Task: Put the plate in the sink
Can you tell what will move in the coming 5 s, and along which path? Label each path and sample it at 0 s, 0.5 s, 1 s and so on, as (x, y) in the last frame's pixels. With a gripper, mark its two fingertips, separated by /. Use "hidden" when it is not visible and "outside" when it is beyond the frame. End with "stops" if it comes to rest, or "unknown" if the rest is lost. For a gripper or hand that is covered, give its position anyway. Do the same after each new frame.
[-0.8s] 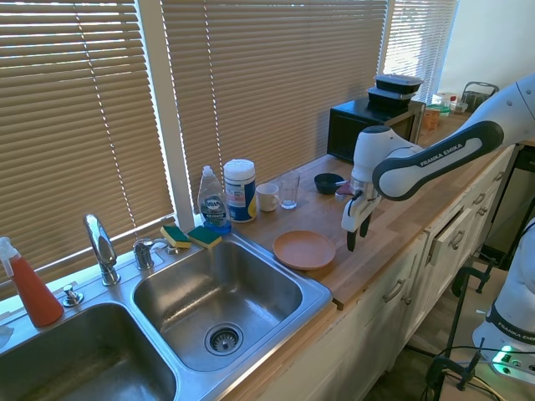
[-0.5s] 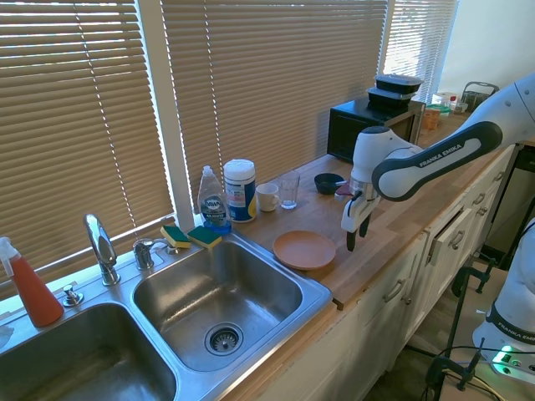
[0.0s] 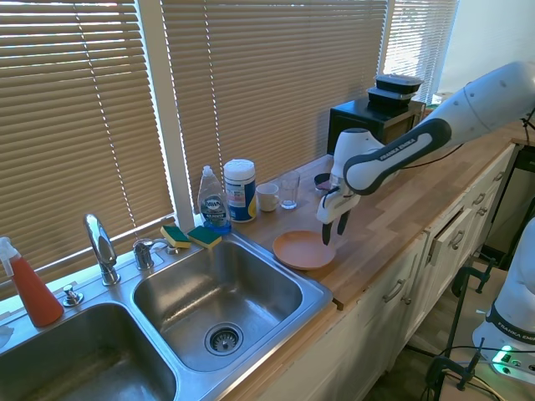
orange plate: (304, 250) (304, 250) (304, 250) (304, 250) (302, 251) (299, 251) (296, 251) (281, 251) (246, 269) (221, 302) (220, 318)
gripper: (338, 236)/(325, 246) (324, 236)/(311, 242) (321, 240)/(307, 245) (318, 241)/(306, 246) (314, 242)/(307, 244) (311, 243)/(309, 244) (310, 241)/(310, 241) (295, 234)/(295, 234) (256, 245)/(256, 245) (236, 280)/(236, 280) (234, 293)/(234, 293)

